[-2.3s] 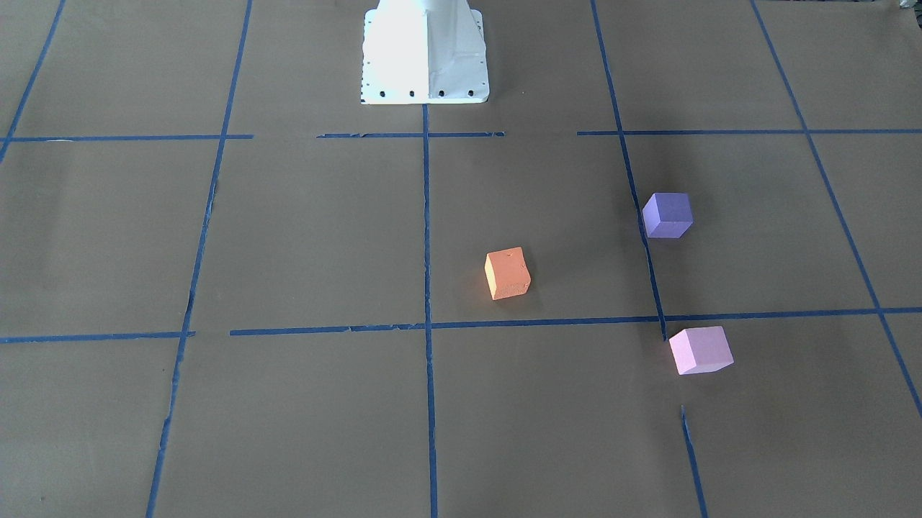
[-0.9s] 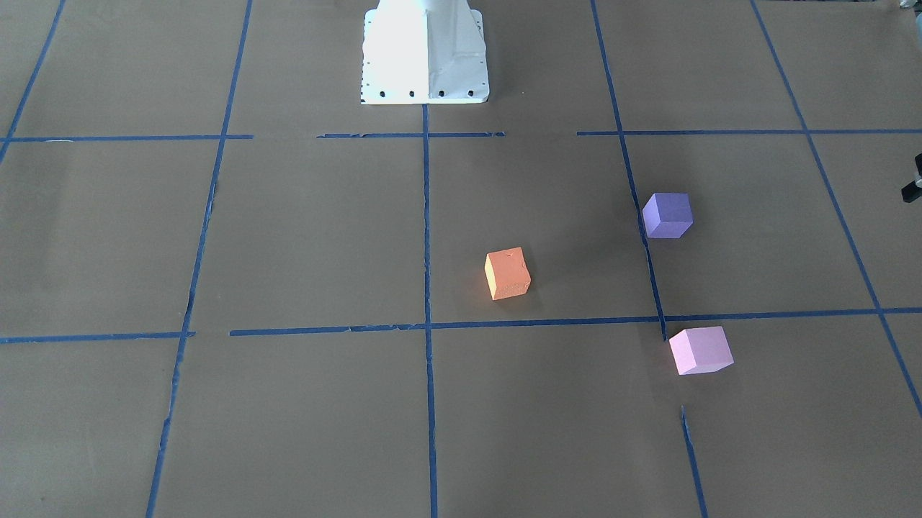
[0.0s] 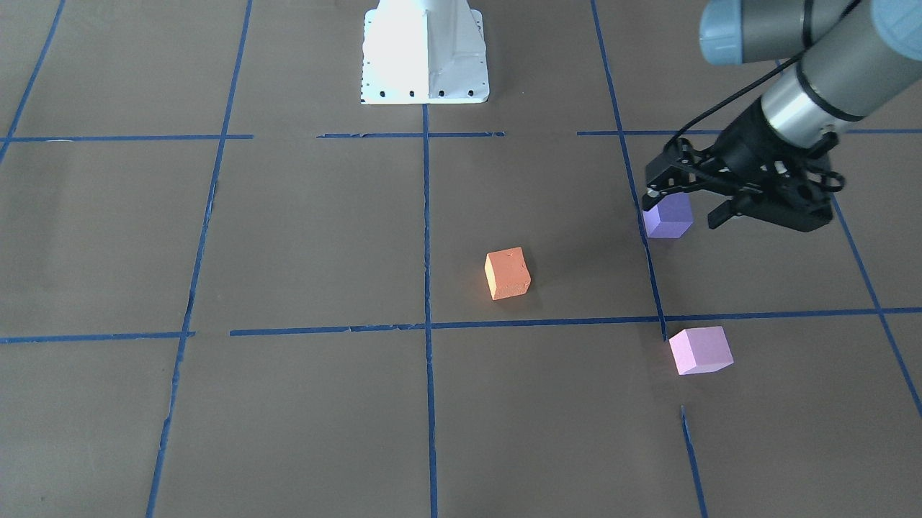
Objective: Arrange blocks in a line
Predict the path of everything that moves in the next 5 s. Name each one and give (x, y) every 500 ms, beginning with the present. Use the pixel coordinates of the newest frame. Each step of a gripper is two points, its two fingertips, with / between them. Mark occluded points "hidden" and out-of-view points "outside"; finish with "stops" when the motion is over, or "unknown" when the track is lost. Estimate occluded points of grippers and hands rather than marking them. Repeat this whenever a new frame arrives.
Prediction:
orange block: (507, 273) (507, 273) (507, 273) (507, 273) (507, 273) (507, 274) (506, 274) (506, 274) (521, 263) (536, 252) (565, 248)
robot's left gripper: (687, 225)/(625, 209) (594, 221)/(536, 213) (539, 236)/(484, 235) (538, 269)/(486, 274) (543, 272)/(491, 277) (538, 270)/(488, 275) (533, 272)/(484, 277) (530, 270)/(483, 276) (521, 273)/(491, 276) (534, 239)/(503, 242) (584, 252)/(554, 252)

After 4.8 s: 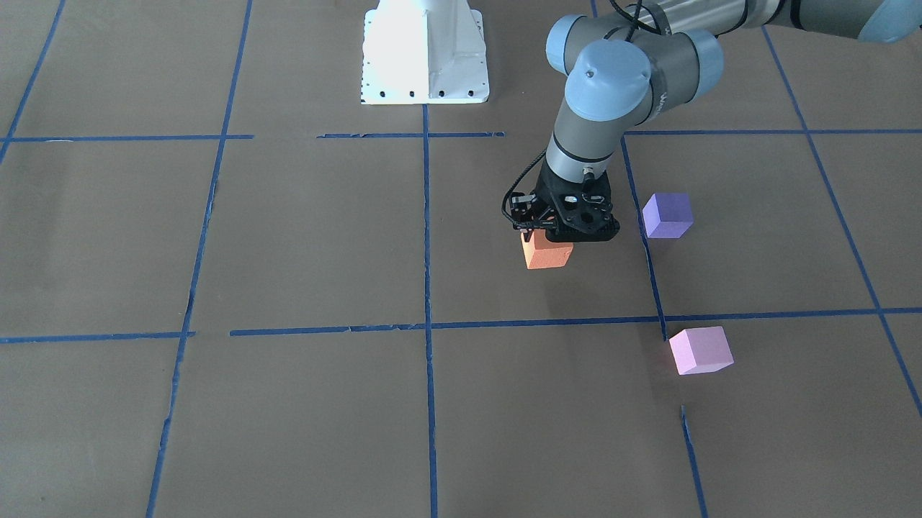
orange block: (546, 245) (598, 254) (649, 263) (685, 270) (687, 275) (689, 279) (689, 280) (686, 279) stops
robot's left gripper: (559, 240)/(527, 241) (638, 268)/(606, 267) (696, 270)/(665, 270) (703, 264)/(673, 265) (706, 273)/(676, 274) (709, 279)/(680, 279) (706, 277)/(677, 277) (710, 276)/(672, 276) (716, 274)/(664, 273) (714, 265)/(659, 261) (823, 261)/(754, 249)

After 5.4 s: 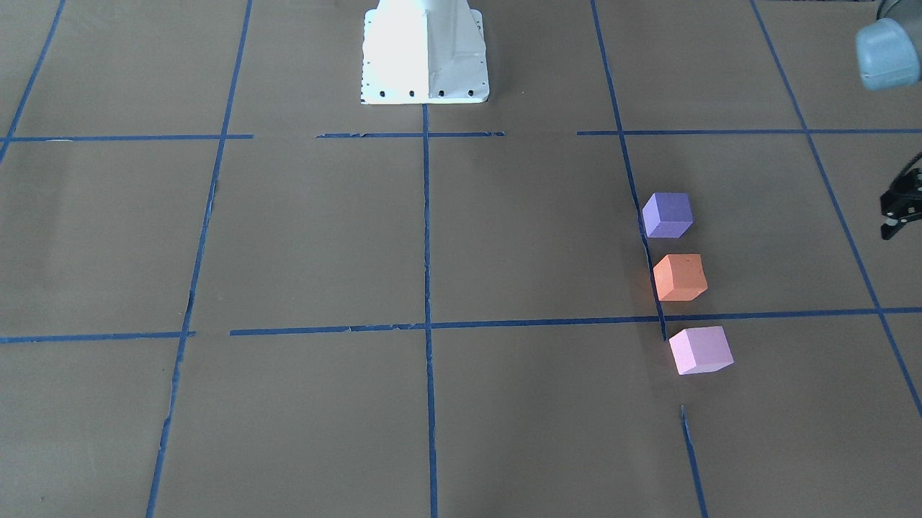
robot's left gripper: outside/(891, 236) outside outside outside outside stops

